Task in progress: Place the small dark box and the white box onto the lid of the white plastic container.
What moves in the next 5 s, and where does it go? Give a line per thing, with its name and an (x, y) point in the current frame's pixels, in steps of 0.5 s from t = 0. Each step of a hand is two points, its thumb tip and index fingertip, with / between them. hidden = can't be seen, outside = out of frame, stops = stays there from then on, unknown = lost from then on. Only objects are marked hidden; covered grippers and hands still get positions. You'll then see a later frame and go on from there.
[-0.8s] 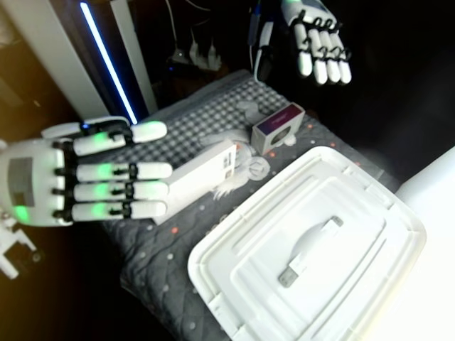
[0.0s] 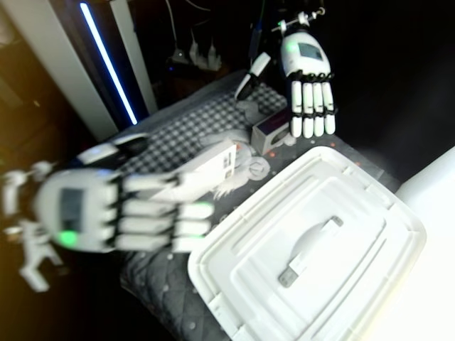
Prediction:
small dark purple box: (278, 129) (278, 129) (278, 129) (282, 126) (288, 123) (294, 119) (316, 153) (328, 181) (326, 193) stops
flat white box: (191, 182) (192, 182) (192, 183) (195, 177) (198, 170) (201, 163) (230, 232) (254, 284) (264, 300) stops
left robot hand: (147, 139)/(208, 178) (160, 151)/(218, 182) (172, 163)/(227, 187) (180, 160)/(230, 182) (187, 154)/(232, 175) (193, 147)/(234, 168) (214, 192)/(280, 220) (228, 208)/(310, 247) (218, 166)/(305, 191) (185, 121)/(273, 102) (155, 107)/(232, 65)
right robot hand: (238, 99)/(296, 136) (241, 109)/(291, 144) (244, 119)/(285, 152) (256, 116)/(289, 149) (270, 110)/(295, 144) (284, 104)/(301, 138) (309, 137)/(349, 172) (307, 155)/(384, 196) (276, 129)/(383, 147) (260, 86)/(367, 61) (243, 68)/(363, 38)

